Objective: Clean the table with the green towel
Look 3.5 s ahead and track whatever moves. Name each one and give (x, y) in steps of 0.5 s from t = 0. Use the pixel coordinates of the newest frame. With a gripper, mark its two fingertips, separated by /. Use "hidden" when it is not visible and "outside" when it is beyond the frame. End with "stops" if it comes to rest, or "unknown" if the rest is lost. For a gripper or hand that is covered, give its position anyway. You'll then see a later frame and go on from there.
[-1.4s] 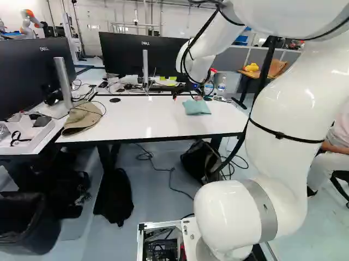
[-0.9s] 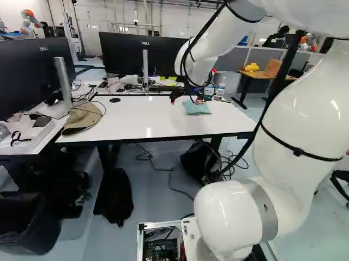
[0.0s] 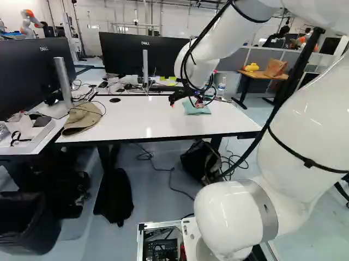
robot's right gripper: (173, 106)/(194, 106) (173, 107)/(195, 107) (174, 109)/(195, 109) (175, 112)/(197, 112) (176, 115)/(199, 115) (178, 117)/(201, 117) (179, 119)/(202, 118) (179, 119)/(203, 119)

